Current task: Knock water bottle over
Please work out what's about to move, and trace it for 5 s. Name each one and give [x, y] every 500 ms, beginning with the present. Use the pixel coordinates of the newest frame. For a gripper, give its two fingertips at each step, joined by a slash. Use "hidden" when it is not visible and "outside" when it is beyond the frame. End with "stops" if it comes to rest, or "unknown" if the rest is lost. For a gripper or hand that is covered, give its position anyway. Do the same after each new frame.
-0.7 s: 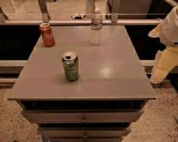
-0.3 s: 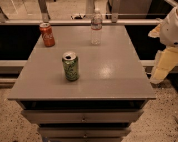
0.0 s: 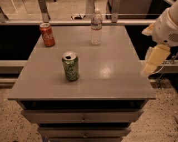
clear plastic water bottle: [96, 28] [96, 28] [96, 28] [96, 28] [96, 28] [96, 28] [96, 28] [92, 28] [82, 30] [74, 34] [76, 39]
robot gripper with yellow fingers: [144, 74]/[143, 33] [125, 61]/[130, 28] [118, 56]/[125, 26] [114, 53]/[123, 25] [108, 46]/[119, 22] [102, 42]/[114, 20] [92, 40]/[104, 21] [86, 40]/[97, 21] [81, 42]/[91, 23] [79, 46]/[87, 26] [78, 49]/[86, 30]

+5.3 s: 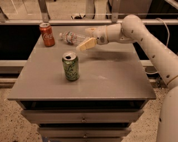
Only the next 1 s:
robot gripper with yellow fingers: [78, 49]/[86, 30] [82, 48]/[91, 29] [93, 45]/[103, 24]

